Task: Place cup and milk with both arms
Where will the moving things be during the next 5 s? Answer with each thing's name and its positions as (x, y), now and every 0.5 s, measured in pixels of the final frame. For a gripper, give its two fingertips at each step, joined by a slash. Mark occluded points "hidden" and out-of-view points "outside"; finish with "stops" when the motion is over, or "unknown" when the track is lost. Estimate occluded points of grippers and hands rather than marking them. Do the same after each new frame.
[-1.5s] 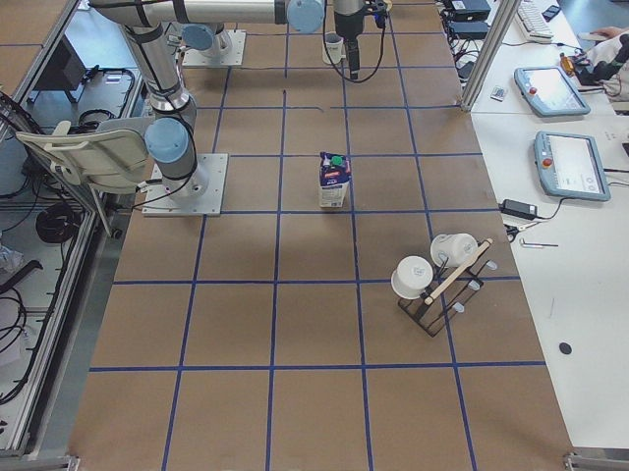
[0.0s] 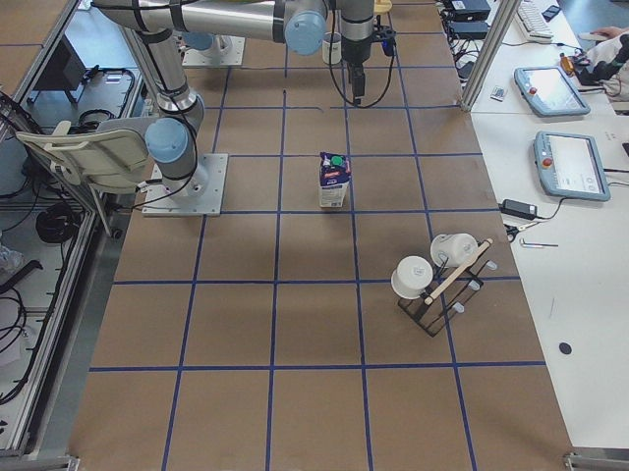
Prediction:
blue and white milk carton: (334, 181) (334, 181) (334, 181) (334, 181) (334, 181) (335, 179) (341, 157) (347, 135) (349, 120) (350, 113) (352, 112)
left gripper: (358, 105)/(358, 97) (361, 128)/(364, 120) (356, 148)/(360, 140) (349, 167)/(354, 159) (342, 168)/(346, 160) (337, 166)/(340, 159) (342, 141)/(345, 135) (347, 115)/(349, 110) (349, 98)/(351, 93) (350, 92)/(352, 87) (352, 91)/(354, 86)

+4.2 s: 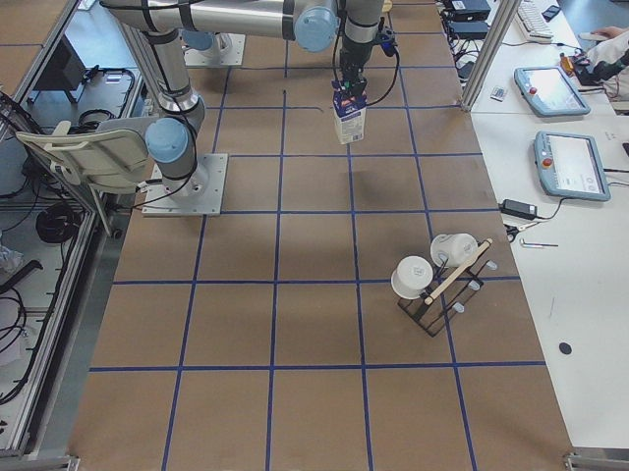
blue and white milk carton: (349, 114) (351, 113) (353, 111) (355, 110) (373, 108) (391, 106) (395, 104) stops
left gripper: (349, 92)/(351, 87) (351, 91)/(353, 86) (353, 90)/(355, 85) (356, 89)/(357, 84) (375, 88)/(376, 83) (394, 87)/(395, 82) (397, 85)/(398, 80) (396, 84)/(397, 79) (398, 86)/(399, 80) (396, 85)/(396, 77) (381, 69)/(380, 63)

